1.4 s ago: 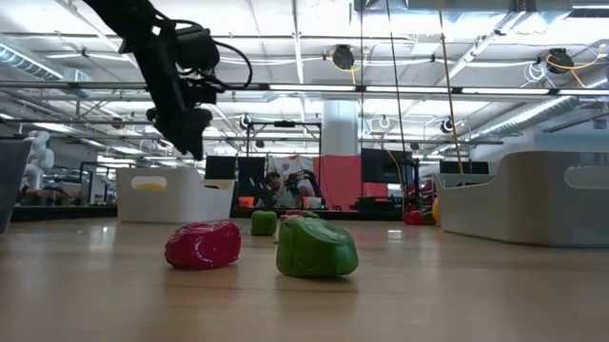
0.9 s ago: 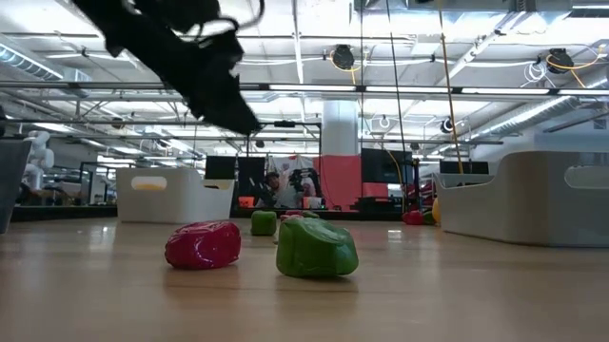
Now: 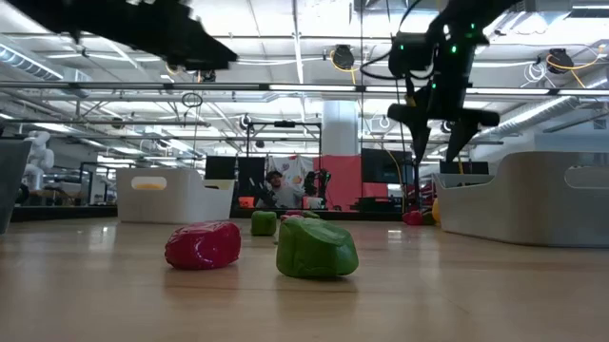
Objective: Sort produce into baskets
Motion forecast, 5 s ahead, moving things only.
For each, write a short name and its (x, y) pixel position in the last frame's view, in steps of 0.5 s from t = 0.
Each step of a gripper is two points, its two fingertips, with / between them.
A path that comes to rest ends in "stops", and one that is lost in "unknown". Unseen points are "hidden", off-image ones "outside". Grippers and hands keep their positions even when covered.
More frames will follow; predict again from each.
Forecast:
orange fruit: (444, 210) (444, 210) (444, 210) (444, 210) (444, 210) (444, 209) (376, 155) (294, 102) (215, 104) (203, 121) hidden
robot's left gripper: (230, 64)/(238, 56) (171, 35)/(176, 21) (169, 30)/(174, 16) (169, 27)/(173, 13) (169, 27)/(174, 13) (177, 33)/(182, 20) (180, 50)/(188, 43) (183, 84)/(196, 83) (178, 90)/(192, 91) stops
robot's right gripper: (417, 164)/(444, 165) (432, 191)/(462, 191) (432, 203)/(463, 206) (437, 210)/(468, 212) (438, 211)/(466, 212) (435, 210)/(459, 212) (381, 160)/(401, 167) (285, 86)/(298, 106) (207, 95)/(223, 112) (191, 115)/(210, 129) (187, 115)/(212, 135)

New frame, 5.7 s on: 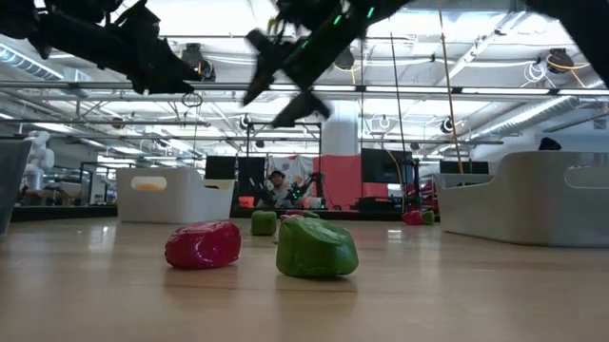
green bell pepper: (264, 223) (264, 223) (264, 223) (264, 223) (264, 223) (264, 223) hidden (267, 224) (262, 219) (213, 155) hidden
robot's left gripper: (193, 90)/(201, 79) (221, 87)/(215, 64) (229, 91)/(220, 57) (242, 109)/(240, 75) (270, 180)/(270, 185) (275, 221)/(267, 232) (288, 235)/(278, 245) (283, 240)/(275, 248) (265, 225)/(258, 229) (242, 207)/(234, 205) (24, 63)/outside
robot's right gripper: (246, 105)/(271, 126) (351, 80)/(377, 86) (321, 89)/(340, 95) (304, 83)/(314, 96) (307, 85)/(319, 99) (306, 85)/(319, 99) (306, 85)/(321, 101) stops

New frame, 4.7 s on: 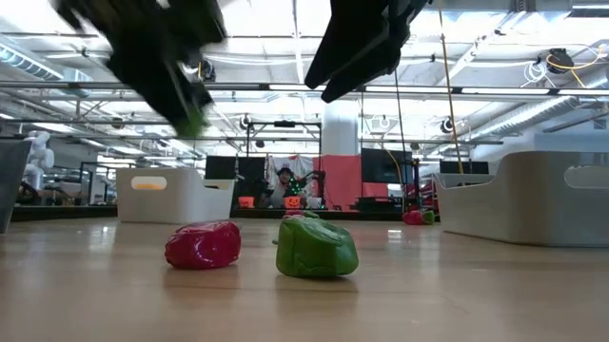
green bell pepper: (316, 247) (316, 247) (316, 247) (316, 247) (316, 247) (316, 247) (316, 247) (316, 247) (310, 246) (264, 215) (92, 69)
robot's left gripper: (198, 142)/(183, 127) outside outside outside (153, 15)/outside (288, 106)/(239, 86) (336, 211)/(280, 222) (348, 264)/(298, 281) (352, 270)/(314, 282) (313, 229)/(293, 230) (108, 93)/(81, 79)
robot's right gripper: (309, 88)/(323, 102) (309, 84)/(325, 102) (309, 84)/(325, 102) (309, 84)/(325, 102) (304, 80)/(321, 99) (310, 85)/(324, 101) (338, 105)/(348, 118) (342, 107)/(351, 120) stops

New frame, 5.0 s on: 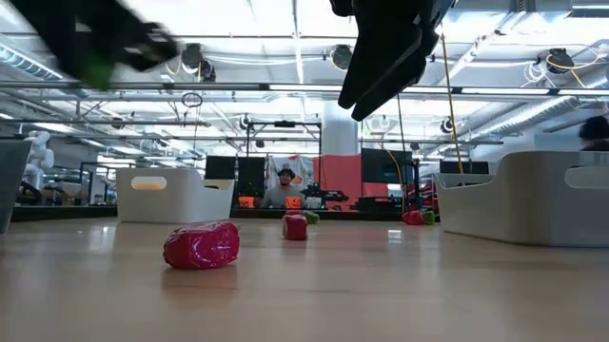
robot's left gripper: (108, 93)/(81, 79) outside outside (44, 76)/outside (194, 104)/(183, 108) (201, 38)/(197, 29) (195, 57)/(192, 52) (198, 50)/(195, 44) (196, 60)/(194, 55) (192, 70)/(189, 66) (192, 71)/(189, 67)
robot's right gripper: (344, 108)/(355, 121) (339, 105)/(351, 120) (337, 104)/(350, 119) (332, 100)/(347, 117) (318, 117)/(335, 111) (323, 161)/(334, 159) (309, 188)/(318, 186) (306, 213)/(311, 211) (308, 219)/(313, 214) (317, 222)/(320, 220) (319, 226)/(319, 226)

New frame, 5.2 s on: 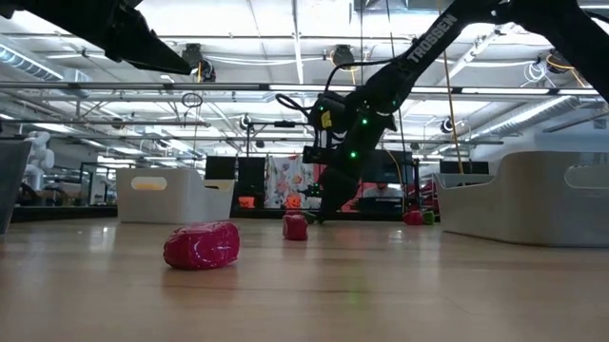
small green pepper: (306, 218) (306, 218) (306, 218) (306, 218) hidden hidden (250, 145) (136, 62) hidden hidden hidden
robot's left gripper: (192, 71)/(189, 67) (232, 97)/(234, 95) (297, 188)/(302, 187) (306, 209)/(312, 211) (303, 222)/(308, 225) (305, 222)/(307, 224) (253, 158)/(253, 155) (144, 75)/(140, 67) outside outside outside
robot's right gripper: (320, 221)/(320, 221) (336, 141)/(336, 141) (374, 125)/(374, 125) (387, 122)/(387, 122) (373, 117)/(373, 117) (373, 118)/(373, 118) (373, 118)/(373, 118) (373, 107)/(373, 107) (380, 99)/(380, 99) (376, 102)/(376, 102) outside

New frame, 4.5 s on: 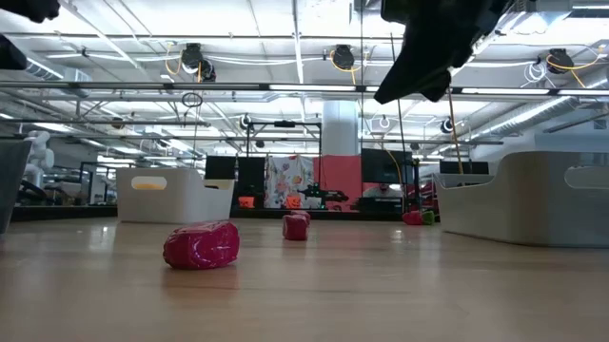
robot's left gripper: outside outside outside (580, 115)/(577, 102) outside outside outside outside outside (413, 179)/(408, 180) (274, 113)/(264, 110)
robot's right gripper: (376, 102)/(376, 102) outside (474, 12)/(474, 12) outside outside outside outside outside outside outside outside

